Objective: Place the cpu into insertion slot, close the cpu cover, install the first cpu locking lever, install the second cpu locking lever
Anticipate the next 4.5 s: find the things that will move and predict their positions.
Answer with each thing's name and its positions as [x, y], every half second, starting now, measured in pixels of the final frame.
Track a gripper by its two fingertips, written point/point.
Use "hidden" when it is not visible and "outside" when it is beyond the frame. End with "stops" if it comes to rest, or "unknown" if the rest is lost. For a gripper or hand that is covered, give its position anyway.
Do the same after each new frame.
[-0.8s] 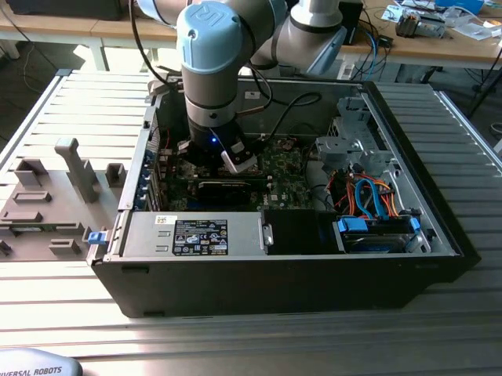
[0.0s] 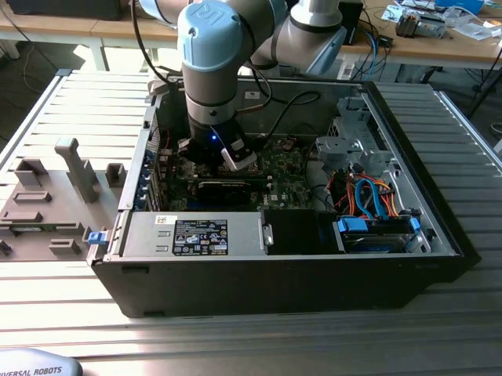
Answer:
gripper: [215, 172]/[215, 172] [215, 172]/[215, 172] [216, 172]/[215, 172] [224, 171]/[224, 171] [231, 169]/[230, 170] [239, 166]/[239, 166] [241, 159]/[241, 159] stops

